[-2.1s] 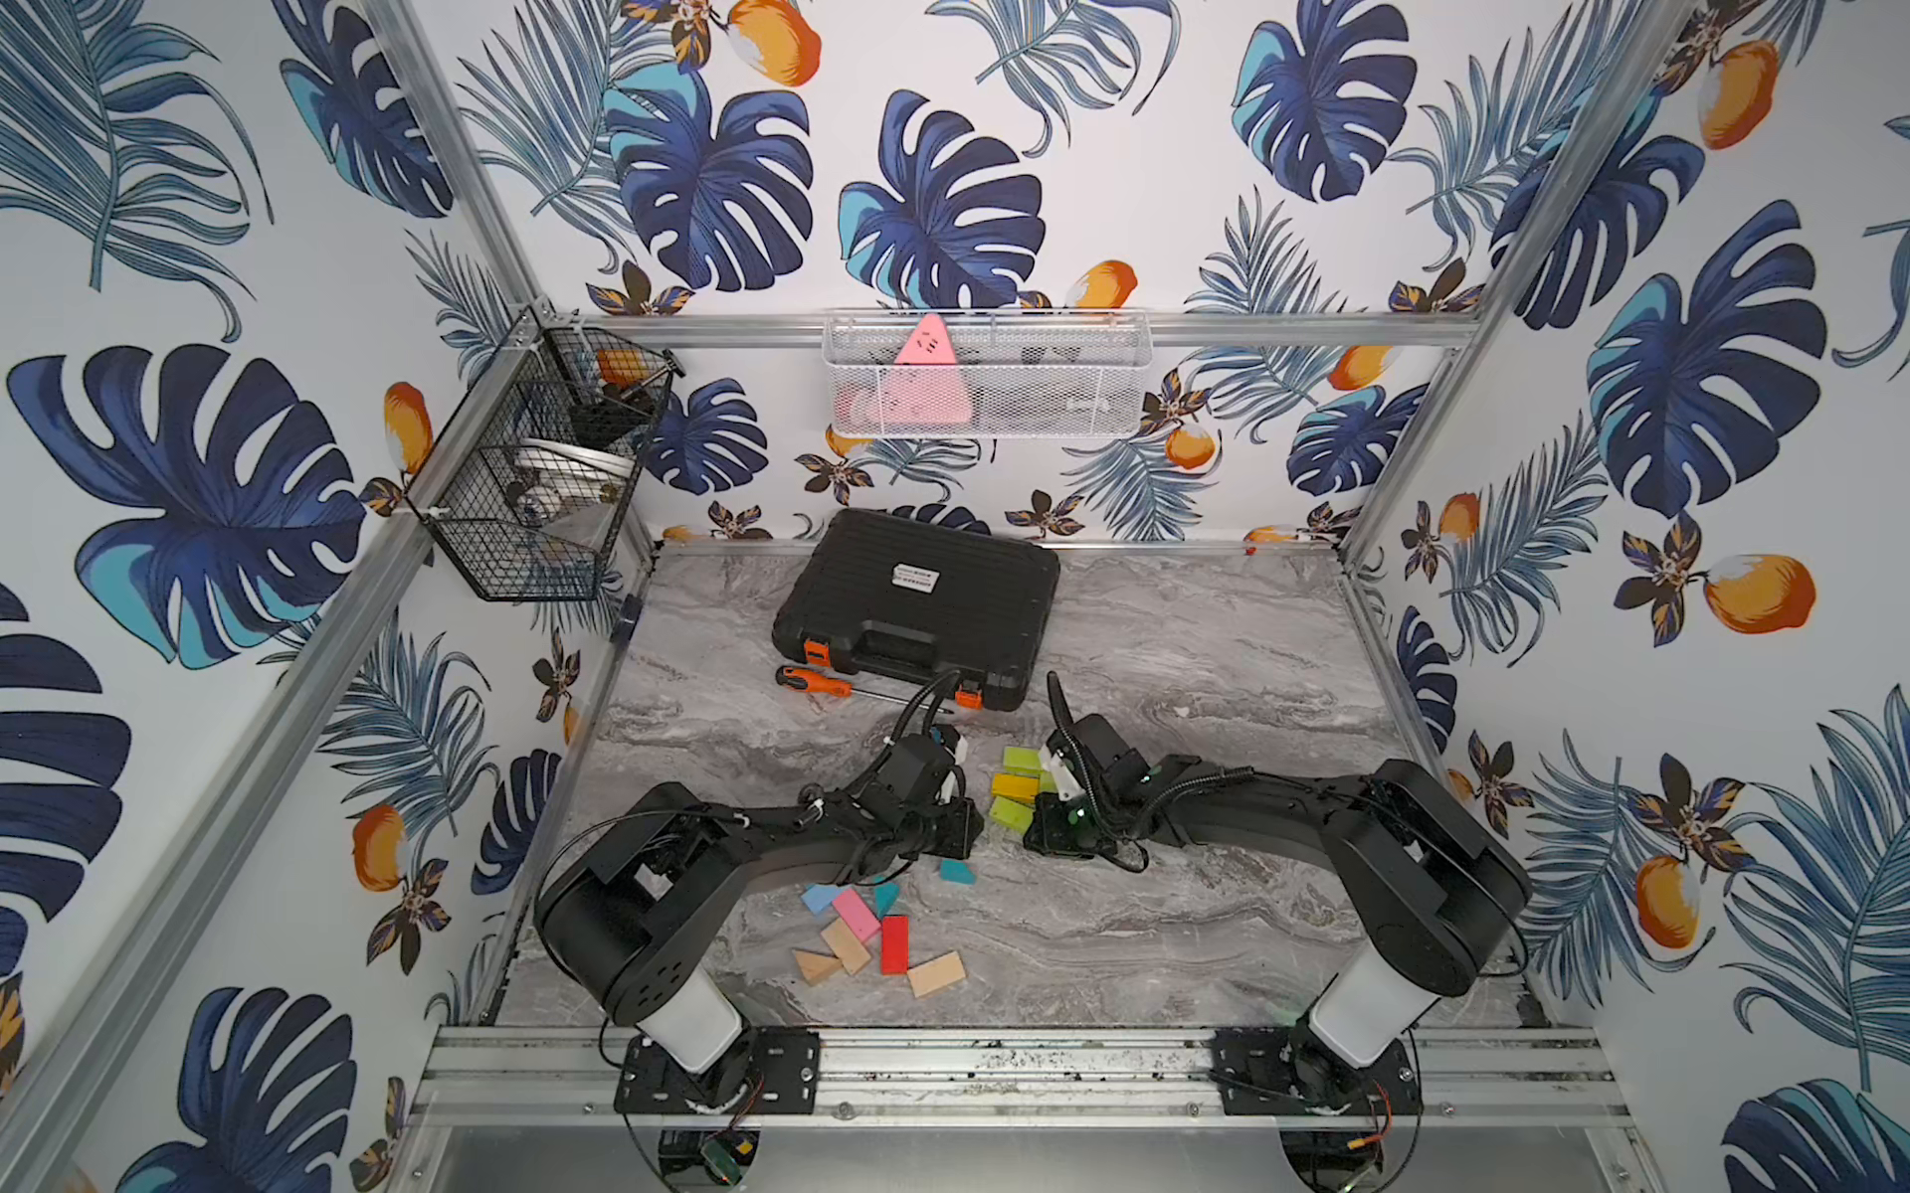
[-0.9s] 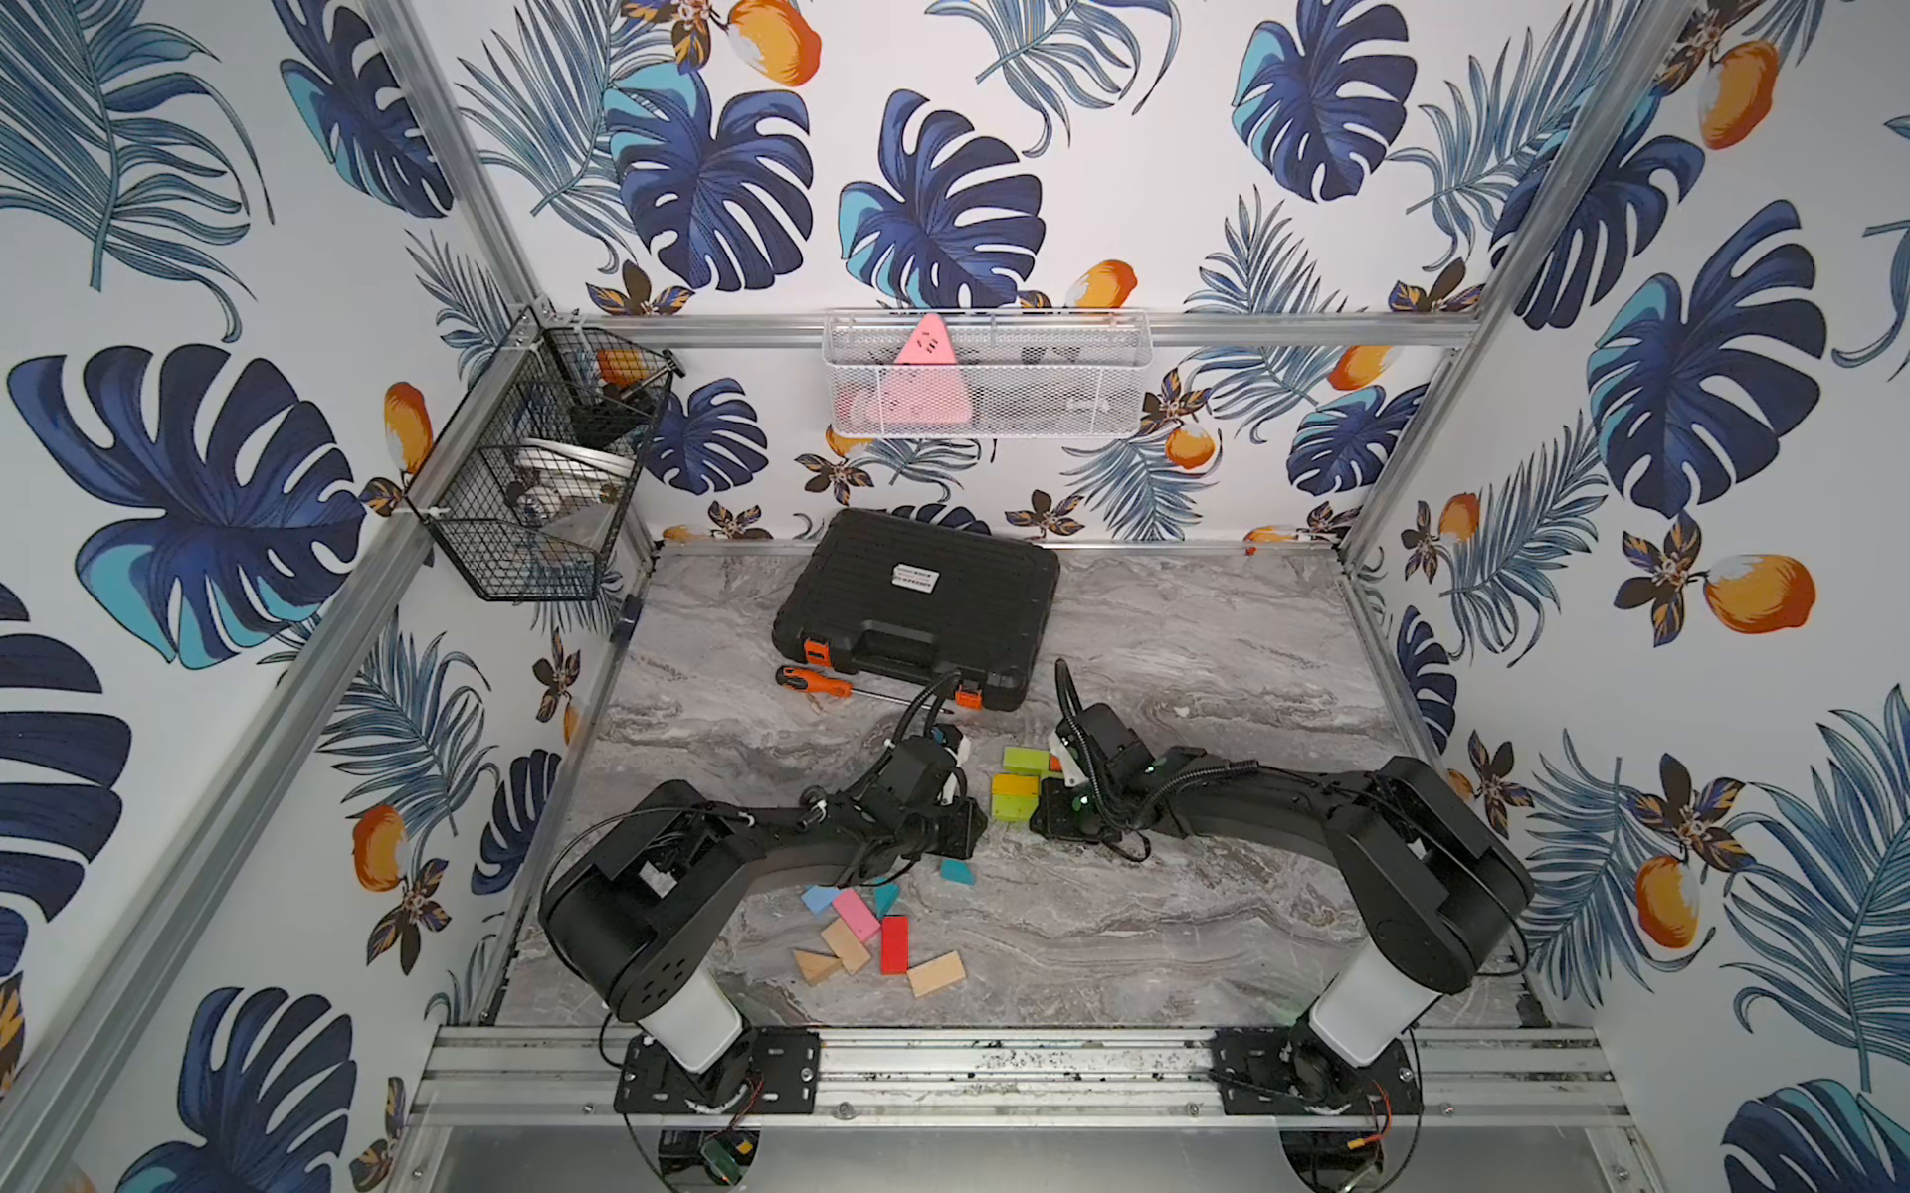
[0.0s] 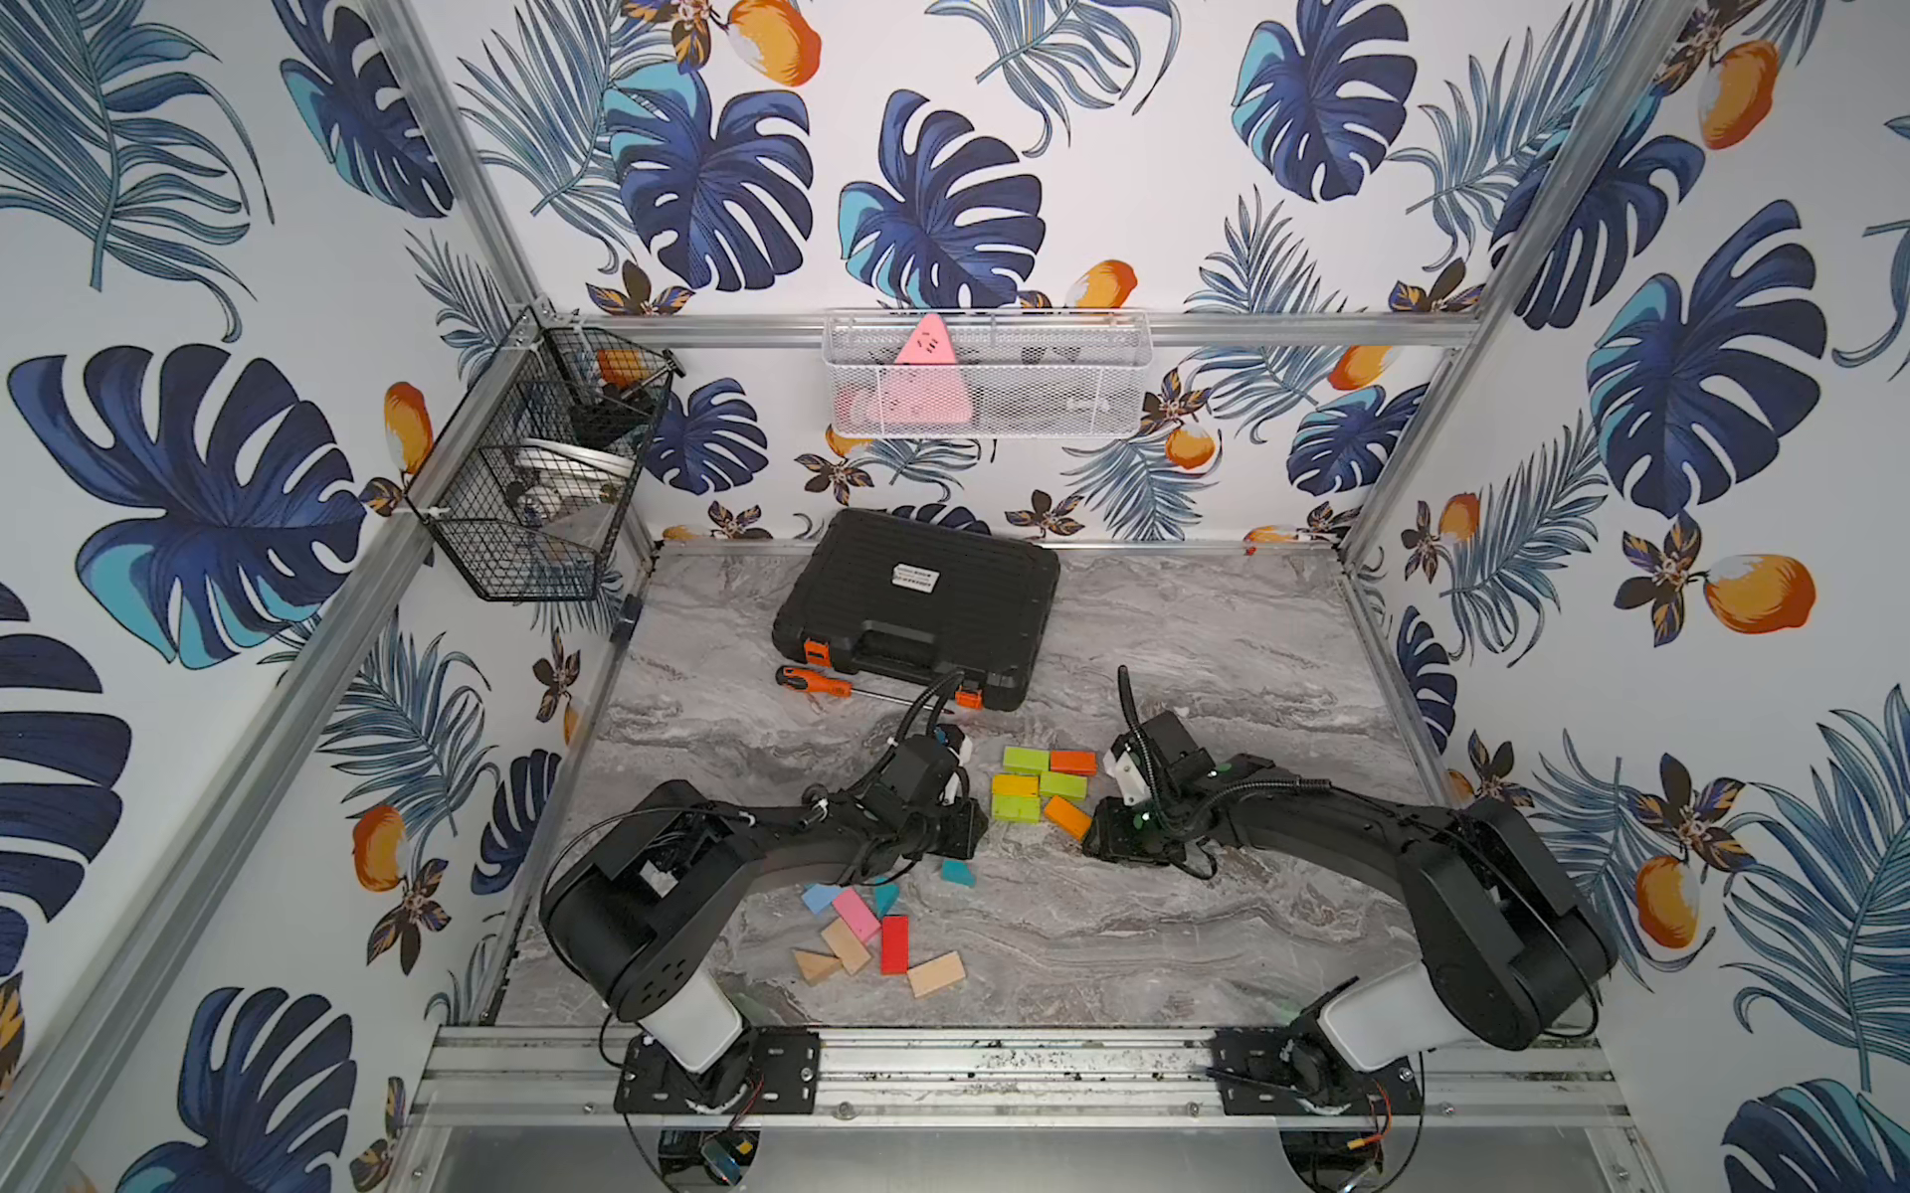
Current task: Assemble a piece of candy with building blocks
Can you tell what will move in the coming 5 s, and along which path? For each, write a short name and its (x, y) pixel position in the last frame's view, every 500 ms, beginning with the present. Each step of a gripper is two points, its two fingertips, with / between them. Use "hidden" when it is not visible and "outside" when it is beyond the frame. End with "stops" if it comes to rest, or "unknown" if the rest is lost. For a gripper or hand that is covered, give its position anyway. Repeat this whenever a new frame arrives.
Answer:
robot's left gripper: (966, 824)/(986, 827) (966, 825)/(986, 828) (967, 824)/(987, 827) (967, 823)/(987, 826) (952, 800)/(968, 802) (970, 784)/(984, 786) (986, 787)/(999, 788) (972, 782)/(988, 782) (978, 771)/(993, 771) stops
robot's right gripper: (1085, 849)/(1110, 852) (1079, 831)/(1098, 833) (1074, 822)/(1092, 824) (1075, 818)/(1092, 820) (1109, 773)/(1127, 778) (1107, 773)/(1124, 778) (1106, 780)/(1123, 785) (1104, 772)/(1121, 776) (1101, 757)/(1117, 761) stops

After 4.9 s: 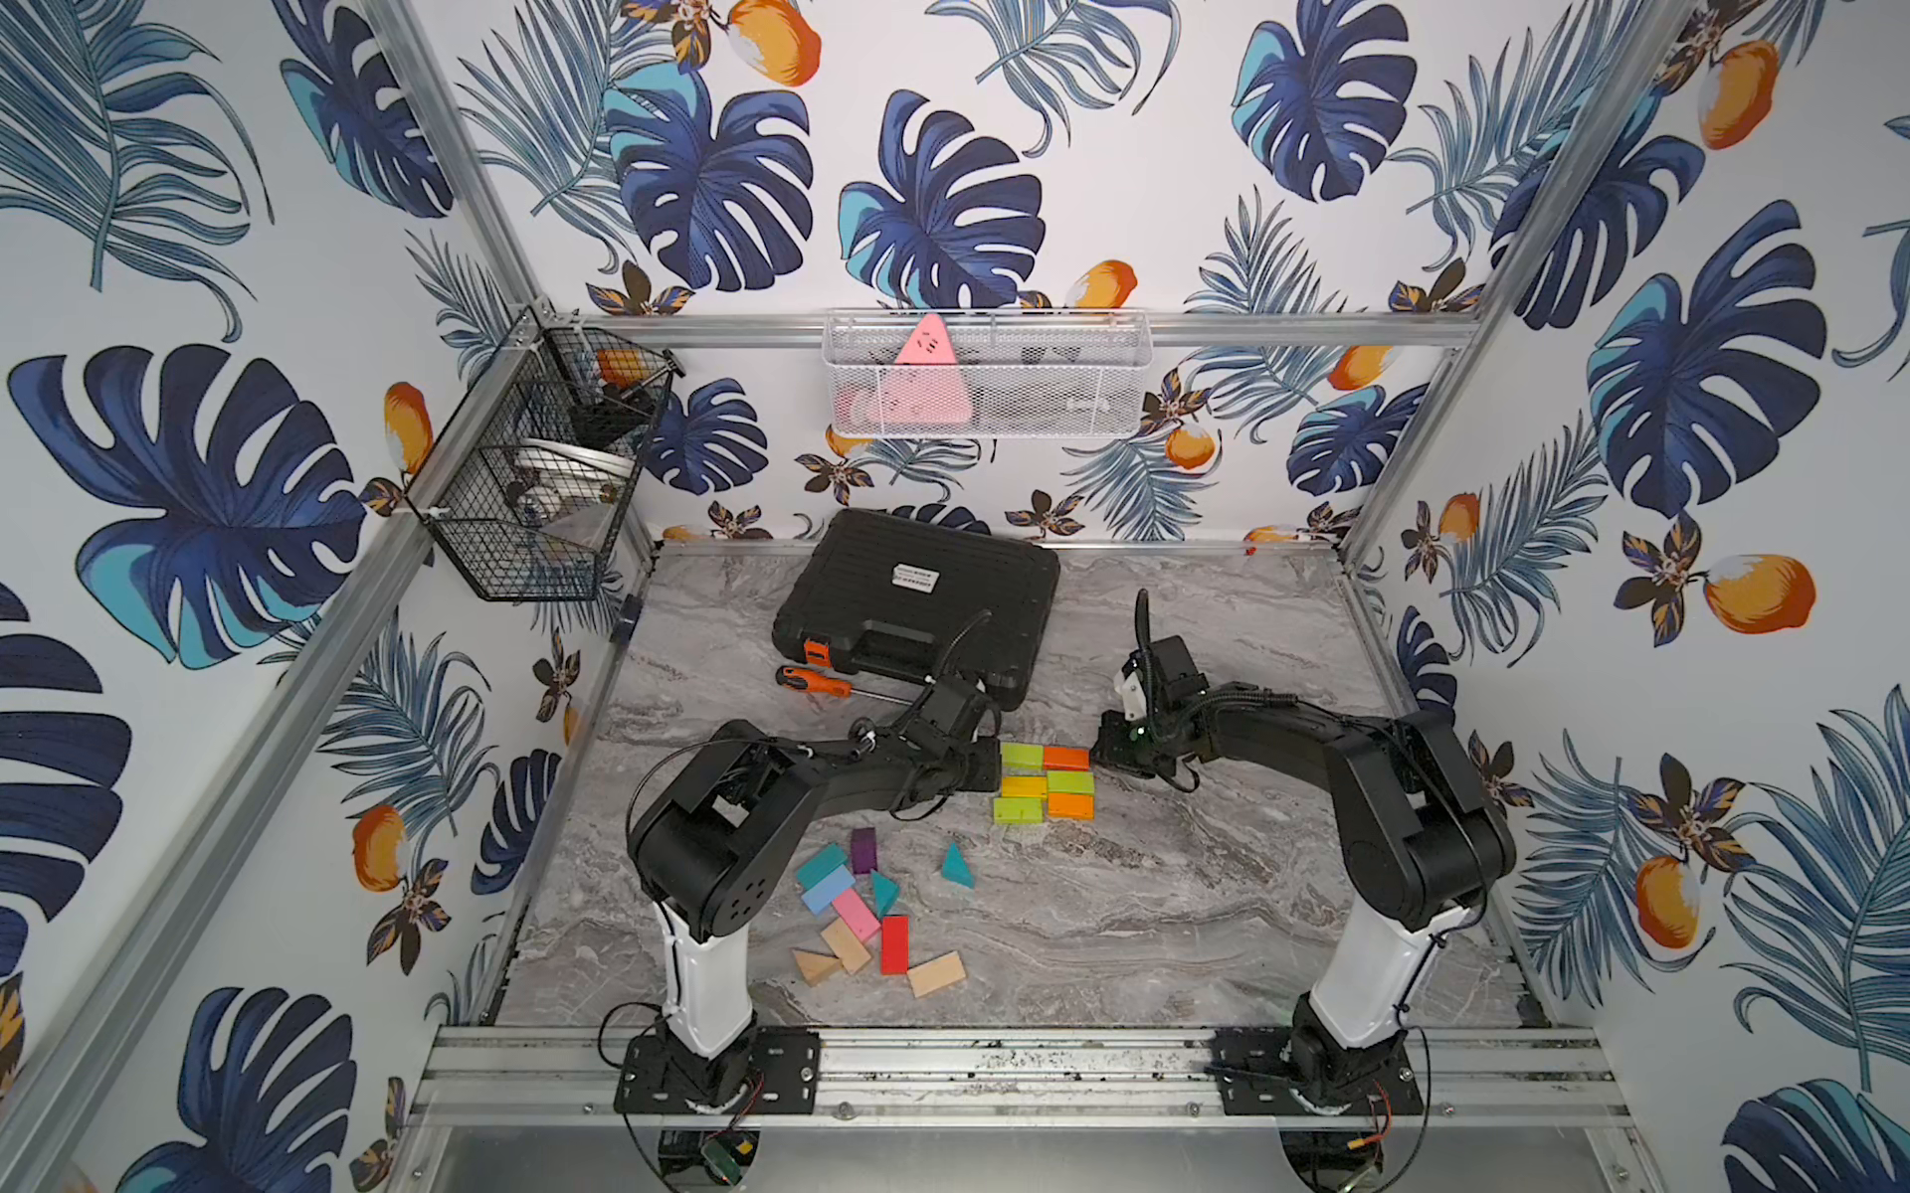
robot's left gripper: (981, 764)/(996, 765) (982, 776)/(997, 777) (982, 777)/(997, 778) (971, 771)/(989, 772) (980, 764)/(997, 765) (982, 769)/(999, 770) (982, 776)/(998, 777) (980, 782)/(997, 783) (978, 779)/(999, 781) (966, 780)/(996, 783) (946, 804)/(965, 806)

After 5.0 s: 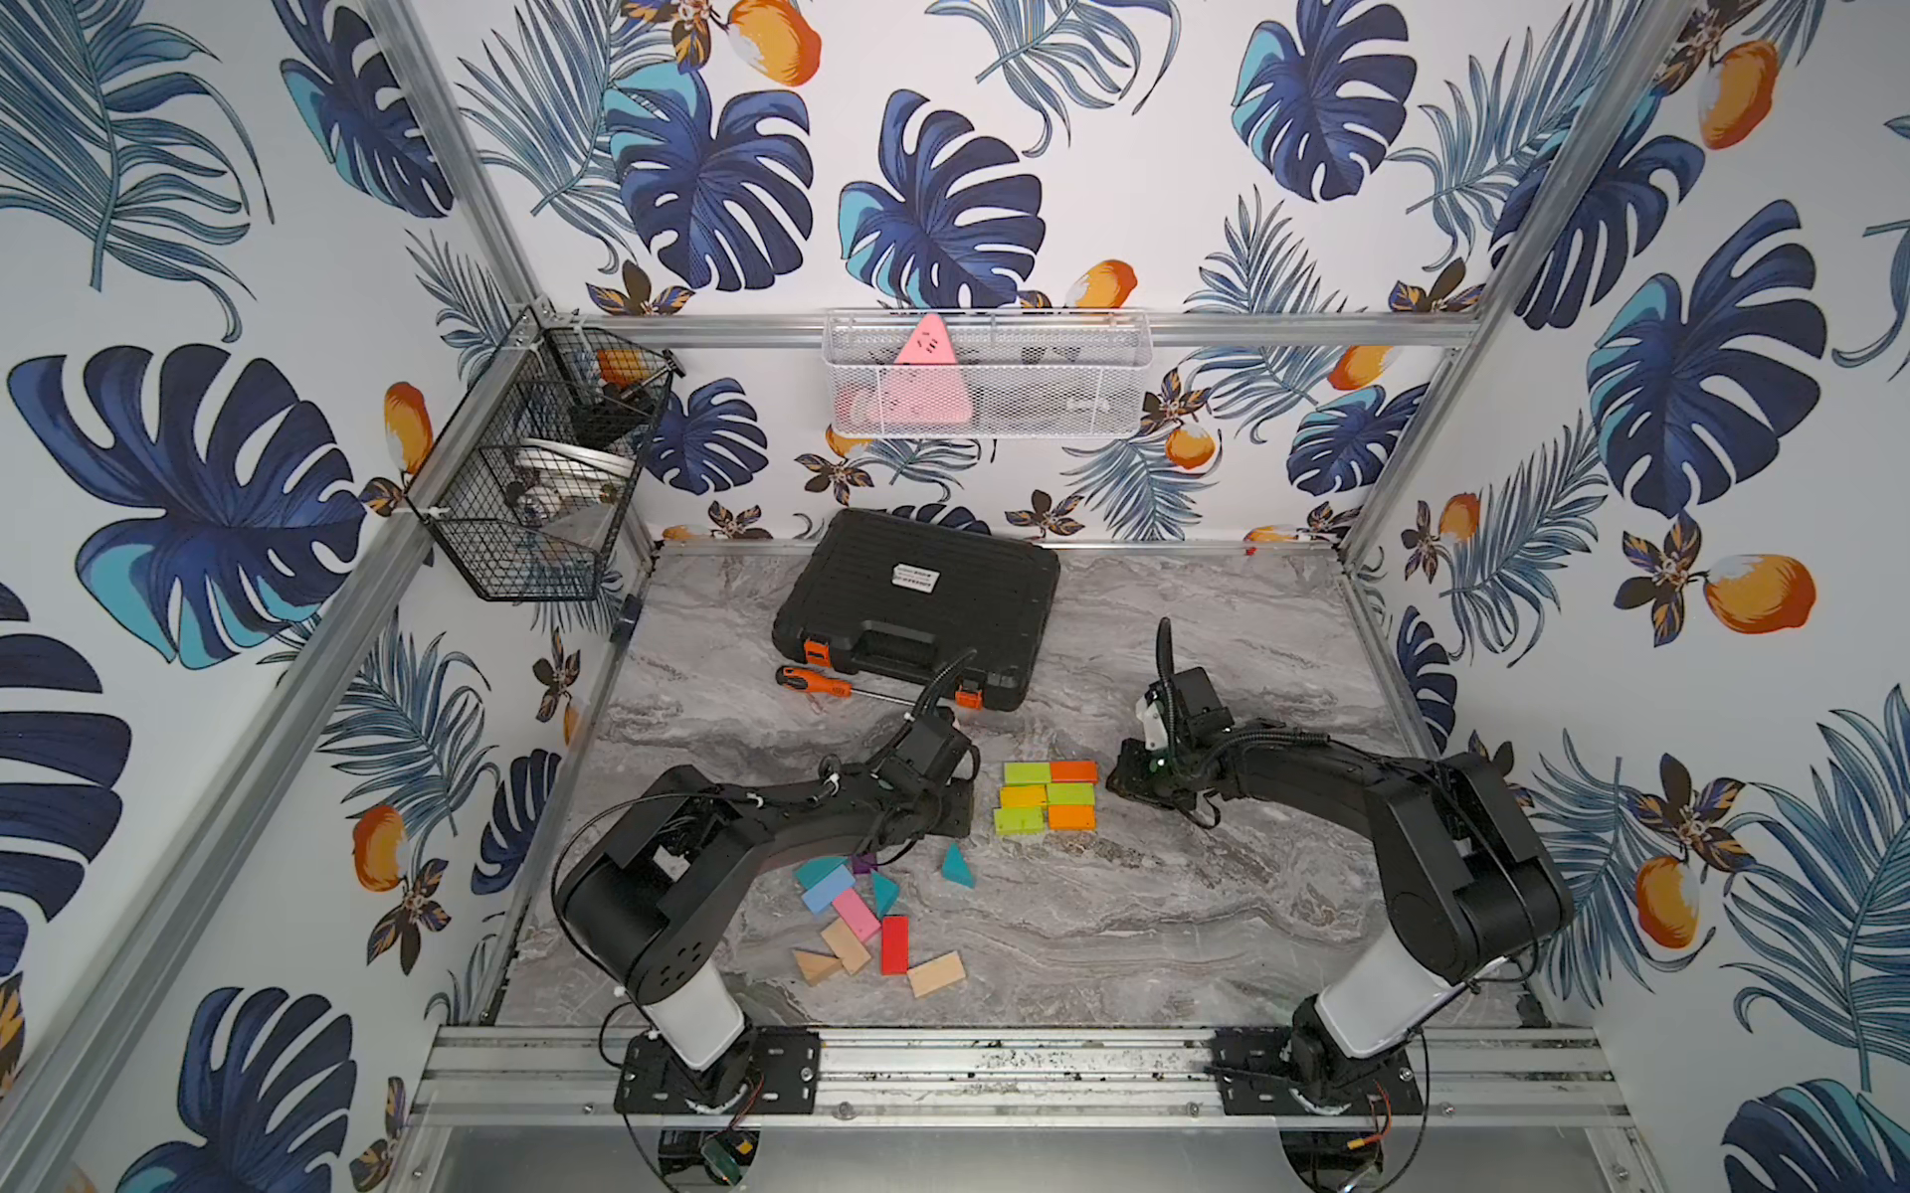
robot's left gripper: (946, 804)/(965, 806) (972, 829)/(981, 830) (982, 839)/(992, 841) (993, 835)/(1004, 837) (948, 809)/(982, 815) (852, 753)/(909, 755) (798, 778)/(862, 783) stops
robot's right gripper: (1109, 786)/(1125, 790) (1103, 793)/(1119, 797) (1110, 806)/(1126, 811) (1112, 812)/(1128, 817) (1111, 799)/(1137, 805) (984, 830)/(1028, 822) (940, 854)/(997, 855) (941, 869)/(989, 872) (944, 872)/(983, 873) (950, 870)/(978, 873) (944, 856)/(966, 855)

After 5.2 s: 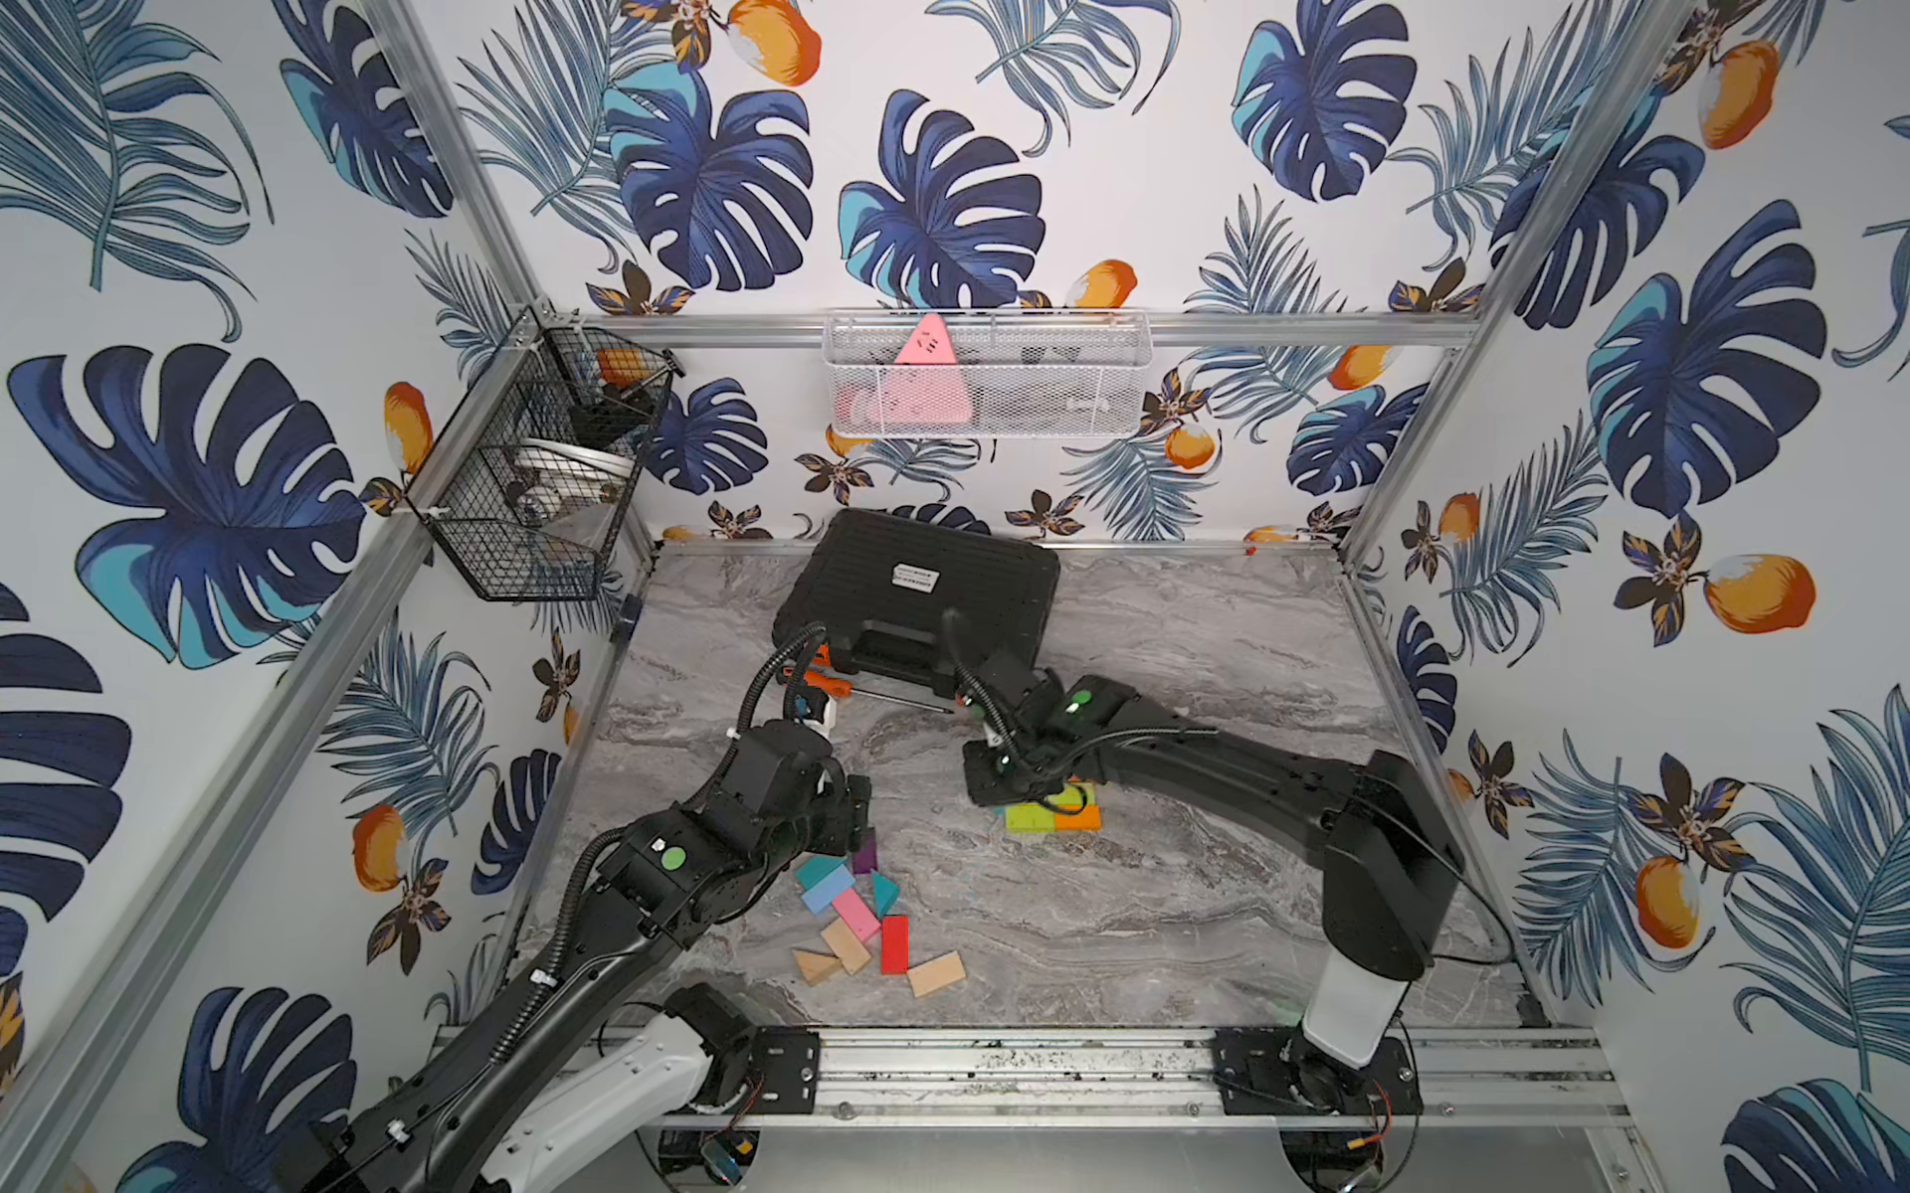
robot's left gripper: (807, 781)/(869, 790) (808, 781)/(869, 790) (809, 782)/(870, 791) (813, 784)/(873, 793) (813, 784)/(873, 793) (814, 784)/(874, 794) (836, 815)/(892, 820) (869, 877)/(919, 879) (862, 886)/(914, 889) (911, 888)/(953, 892) (953, 891)/(1002, 899)
robot's right gripper: (973, 789)/(994, 787) (1044, 737)/(1052, 721) (1049, 744)/(1050, 726) (1050, 755)/(1050, 738) (1045, 760)/(1045, 732) (1038, 745)/(1040, 716) (1037, 741)/(1062, 716) (1056, 779)/(1080, 760) stops

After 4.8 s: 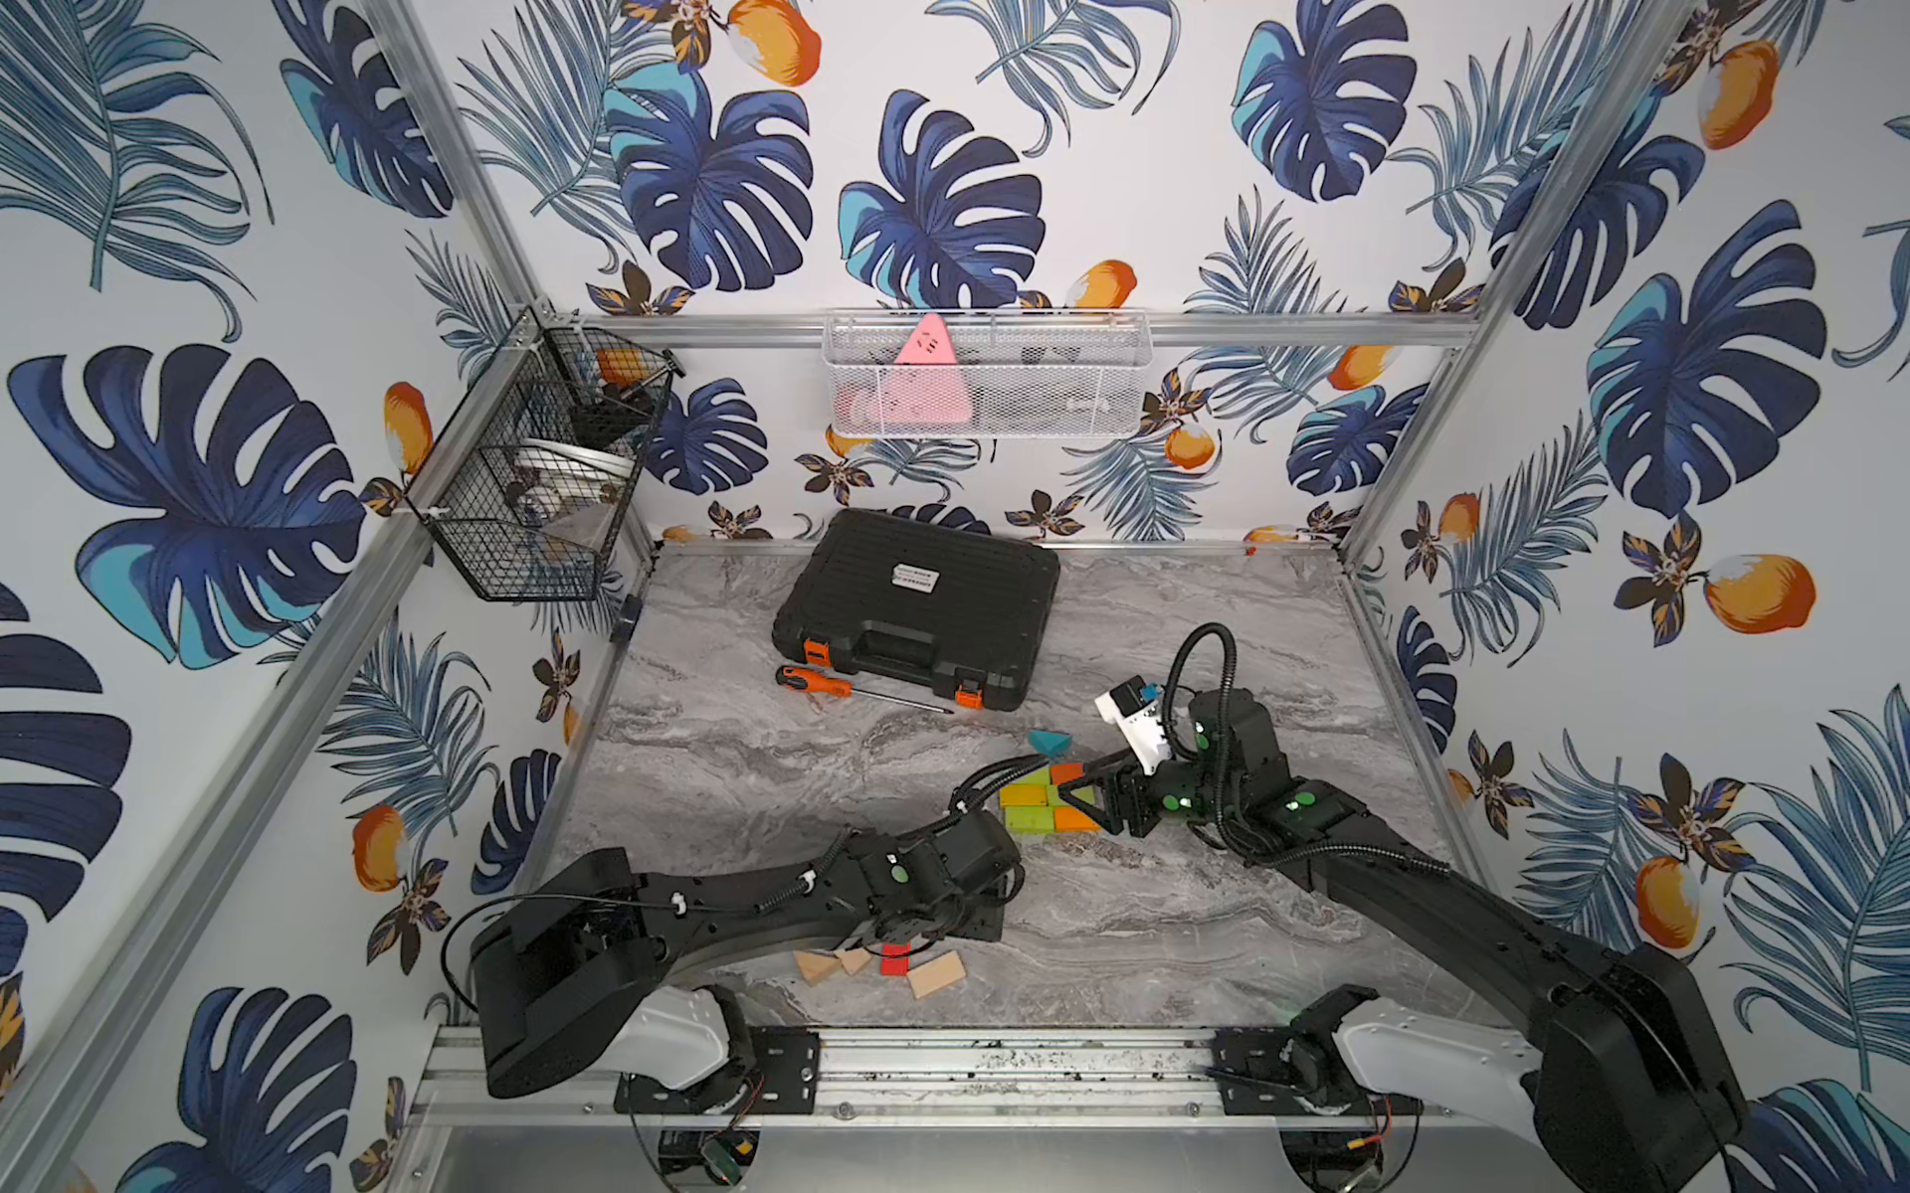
robot's left gripper: (961, 899)/(1004, 906) (935, 899)/(989, 912) (975, 937)/(1024, 953) (999, 956)/(1051, 970) (1047, 966)/(1096, 980) (1045, 933)/(1096, 953) (912, 798)/(968, 810) (827, 783)/(888, 795) stops
robot's right gripper: (1060, 791)/(1084, 772) (1063, 791)/(1089, 772) (1066, 791)/(1093, 772) (1081, 772)/(1113, 757) (1092, 765)/(1127, 753) (1111, 759)/(1148, 748) (1044, 845)/(1069, 809) (1047, 943)/(1046, 883) (1035, 939)/(1020, 885) (1024, 923)/(1008, 879) (1022, 920)/(1008, 885)

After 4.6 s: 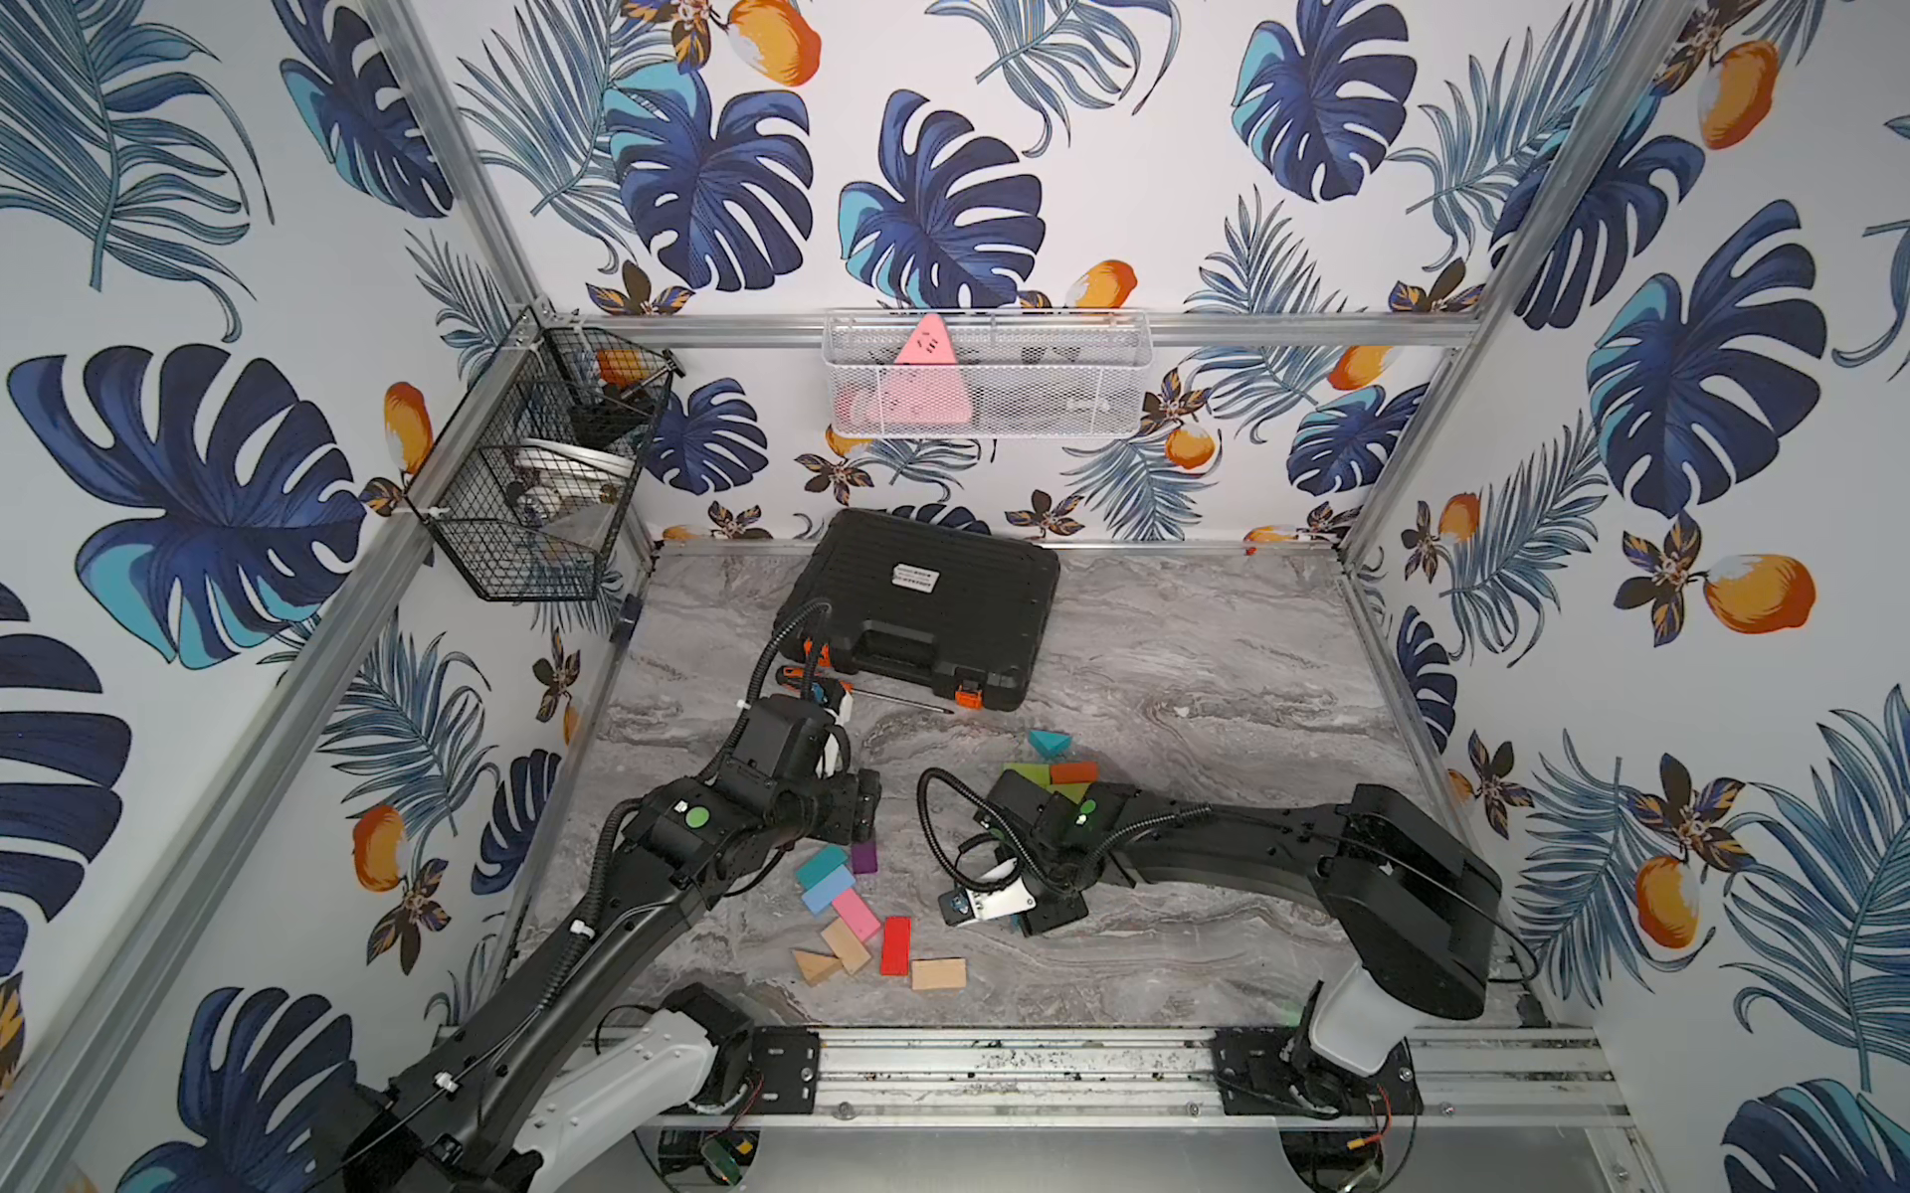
robot's right gripper: (1024, 922)/(1008, 879) (1022, 920)/(1009, 888) (1018, 916)/(1009, 893) (1041, 885)/(1038, 862) (1051, 868)/(1049, 846) (1052, 865)/(1050, 841) (1051, 864)/(1050, 835) (1050, 860)/(1049, 831) (1048, 853)/(1047, 823) (1049, 850)/(1048, 820) (1027, 827)/(1033, 789)

